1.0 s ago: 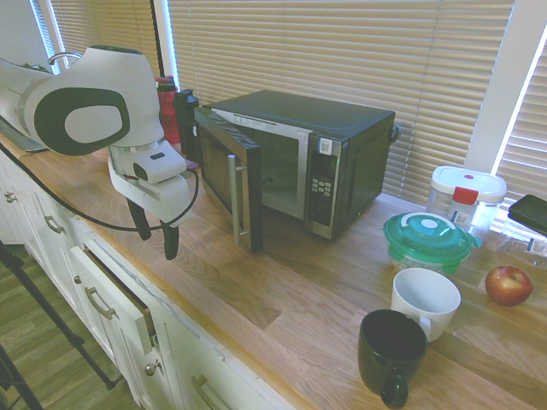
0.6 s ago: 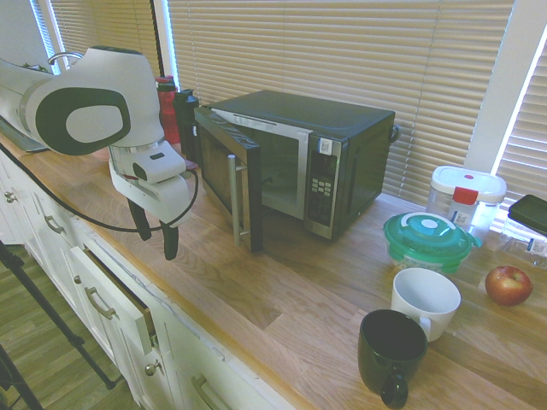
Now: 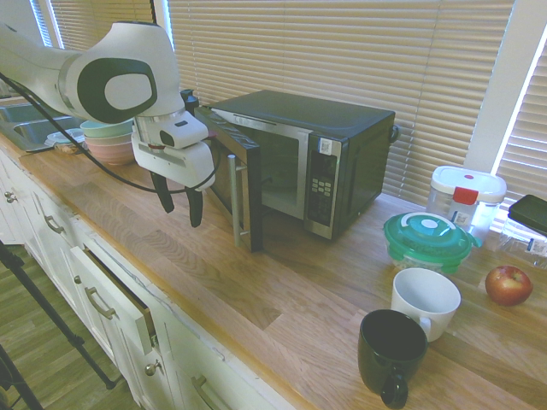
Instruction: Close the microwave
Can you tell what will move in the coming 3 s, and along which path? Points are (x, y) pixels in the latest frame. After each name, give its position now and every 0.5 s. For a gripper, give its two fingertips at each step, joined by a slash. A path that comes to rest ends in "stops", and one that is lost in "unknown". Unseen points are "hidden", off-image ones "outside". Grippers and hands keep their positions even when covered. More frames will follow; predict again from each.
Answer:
black microwave door: (227, 175) (228, 175) (239, 173) (245, 170) (250, 167) stops
gripper: (197, 223)/(174, 211) (211, 193)/(186, 185) (243, 178)/(218, 171) (276, 168)/(250, 162) (282, 164)/(256, 158) (269, 170)/(243, 164) (244, 196)/(218, 189)

